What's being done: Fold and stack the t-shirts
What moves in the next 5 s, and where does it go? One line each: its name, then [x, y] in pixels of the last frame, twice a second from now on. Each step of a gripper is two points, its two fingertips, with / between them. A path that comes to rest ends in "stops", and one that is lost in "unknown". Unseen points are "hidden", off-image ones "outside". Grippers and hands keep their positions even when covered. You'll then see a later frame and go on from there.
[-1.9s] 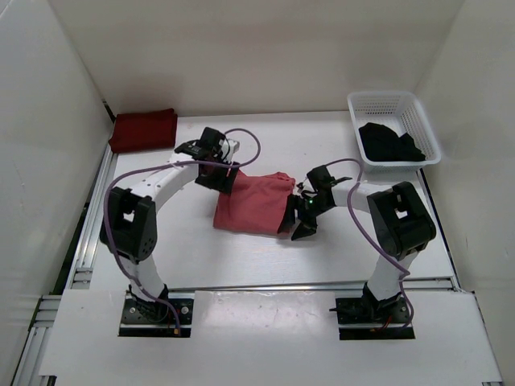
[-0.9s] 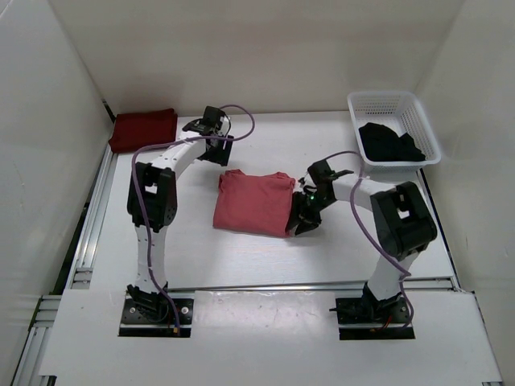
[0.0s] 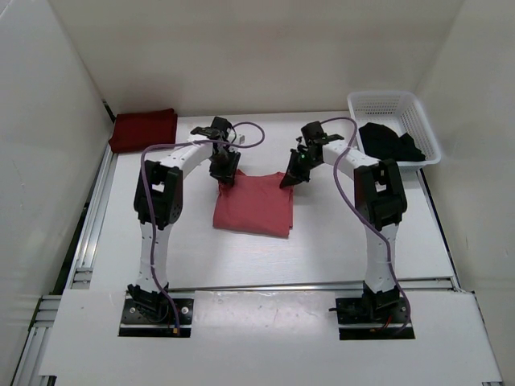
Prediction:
folded pink t-shirt: [254, 203] [254, 203] [254, 203] [261, 205] [259, 202] [208, 168] [186, 137] [163, 132] [144, 130] [140, 136] [140, 138]
robot's left gripper: [225, 183]/[233, 184] [206, 172]/[226, 175] [209, 185]/[230, 188] [228, 204]/[243, 202] [237, 209]/[237, 209] [185, 168]/[185, 168] [165, 127]/[165, 127] [141, 123]/[141, 123] [118, 119]/[118, 119] [99, 131]/[117, 126] [94, 140]/[116, 135]
robot's right gripper: [281, 185]/[281, 185] [289, 181]/[289, 181] [297, 172]/[300, 174] [300, 195]/[303, 197] [302, 192]/[305, 193] [303, 190]/[307, 192] [306, 190]/[310, 192] [308, 193]/[311, 194] [307, 189]/[310, 191] [307, 192]/[311, 194] [305, 189]/[316, 192]

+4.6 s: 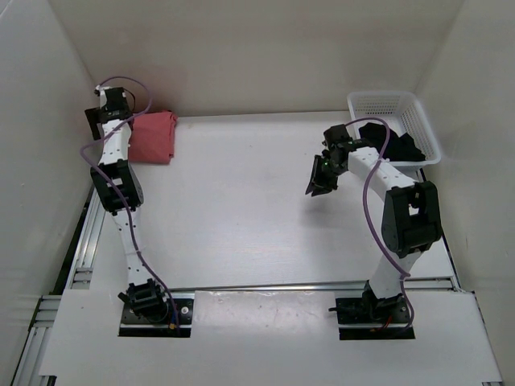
black t-shirt: [389, 144] [389, 144] [389, 144] [389, 144] [389, 144] [389, 144] [356, 64] [267, 161] [238, 201] [227, 217] [227, 213]
robot's left gripper: [96, 136]/[117, 131] [105, 151]/[130, 147] [113, 234]/[142, 227] [107, 234]/[138, 227] [100, 208]/[133, 201] [86, 205]/[118, 194] [109, 217]/[140, 209] [114, 199]/[145, 194] [126, 209]/[154, 203] [124, 225]/[152, 219] [115, 231]/[145, 225]
robot's right gripper: [307, 193]/[311, 194] [306, 181]/[331, 187] [327, 224]/[354, 230] [365, 154]/[397, 167] [377, 109]/[400, 122] [381, 139]/[381, 139] [377, 35]/[377, 35] [275, 94]/[275, 94] [281, 153]/[301, 158] [213, 262]/[227, 245] [210, 255]/[210, 254]

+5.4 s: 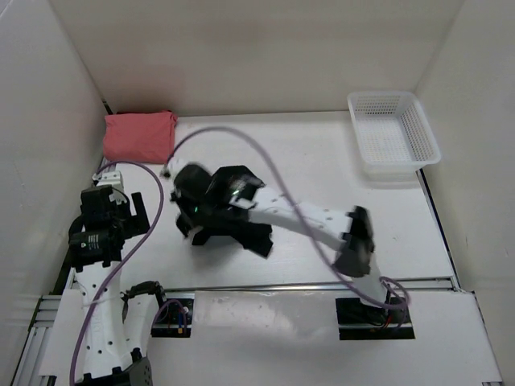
black t-shirt: [228, 211] [259, 206] [271, 223] [272, 220] [269, 210] [263, 194] [257, 183] [256, 191] [256, 191] [257, 194] [258, 197]
robot's left gripper: [111, 228]/[142, 221] [118, 203]/[148, 198] [172, 196]/[198, 203] [280, 248]/[290, 275] [298, 257]/[305, 275] [289, 246]/[289, 246] [183, 115]/[183, 115] [157, 148]/[157, 148] [134, 142]/[135, 142] [190, 160]/[215, 168] [220, 218]/[234, 229]
robot's right gripper: [185, 218]/[185, 218] [285, 78]/[285, 78] [289, 100]/[309, 111] [362, 161]/[386, 179] [382, 173]/[405, 194] [376, 178]/[399, 199] [301, 202]/[324, 212] [274, 224]/[286, 230] [329, 206]/[330, 207] [330, 191]/[353, 204] [318, 232]/[342, 244]

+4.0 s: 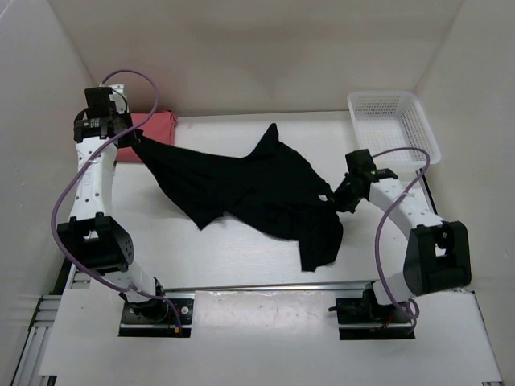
black t-shirt: [256, 191] [257, 194] [258, 197] [258, 199] [257, 200] [248, 181] [241, 143] [249, 143] [252, 165] [256, 185] [256, 185]
robot's left gripper: [134, 141]/[134, 141] [179, 154]/[205, 159] [219, 218]/[234, 230] [229, 224]/[229, 224] [218, 220]/[218, 220] [187, 189]/[187, 189] [122, 67]/[122, 67] [156, 220]/[156, 220] [160, 250]/[160, 250] [160, 244]/[160, 244] [158, 239]/[158, 239]
robot's right gripper: [330, 208]/[330, 208] [329, 188]/[352, 201] [319, 232]/[342, 244] [316, 236]/[339, 249] [317, 250]/[339, 261] [325, 209]/[325, 209] [358, 112]/[358, 112] [330, 252]/[342, 262] [319, 247]/[337, 259] [317, 263]/[329, 270] [319, 259]/[319, 259]

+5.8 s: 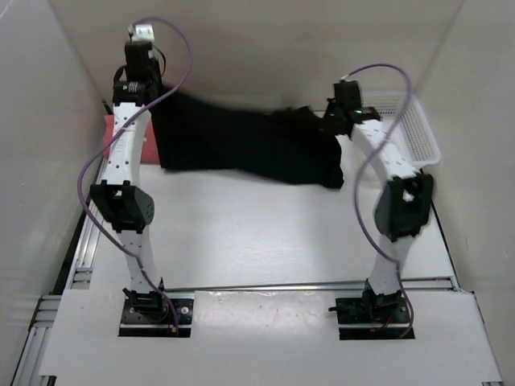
black t-shirt: [245, 142] [249, 126] [248, 206] [248, 203] [246, 198] [245, 195] [245, 194] [245, 193] [249, 197] [258, 211] [262, 227]
robot's left gripper: [149, 80]/[149, 80] [132, 103]/[132, 103] [151, 237]/[151, 237] [147, 251]/[147, 251] [142, 210]/[142, 210] [140, 211]/[140, 211] [122, 210]/[145, 208] [126, 238]/[148, 235] [145, 234]/[145, 234] [145, 263]/[146, 262] [128, 190]/[149, 187]
robot's right gripper: [324, 126]/[324, 126] [347, 113]/[347, 113] [323, 252]/[323, 252] [330, 226]/[330, 226] [325, 198]/[325, 198] [327, 191]/[327, 191] [314, 179]/[339, 184] [326, 226]/[350, 237] [343, 235]/[343, 235] [367, 253]/[367, 254] [333, 173]/[357, 183]

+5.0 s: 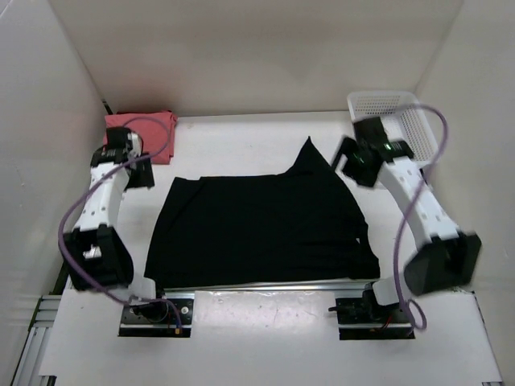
black t-shirt: [262, 227] [262, 227] [262, 227] [262, 227] [261, 235] [261, 241] [261, 245] stops
robot's left gripper: [128, 190]/[149, 187] [164, 180]/[182, 180] [168, 179]/[182, 178] [177, 179]/[177, 179] [146, 186]/[146, 186] [146, 232]/[146, 232] [142, 237]/[142, 237] [132, 245]/[154, 246] [226, 191]/[242, 202] [303, 236]/[311, 251] [309, 230]/[315, 239]
robot's right gripper: [333, 172]/[357, 183] [304, 143]/[322, 152] [298, 134]/[311, 143] [304, 144]/[304, 144] [333, 171]/[333, 171] [345, 233]/[345, 233] [344, 240]/[344, 240] [347, 241]/[347, 241] [340, 223]/[340, 223] [328, 201]/[328, 201] [328, 199]/[328, 199]

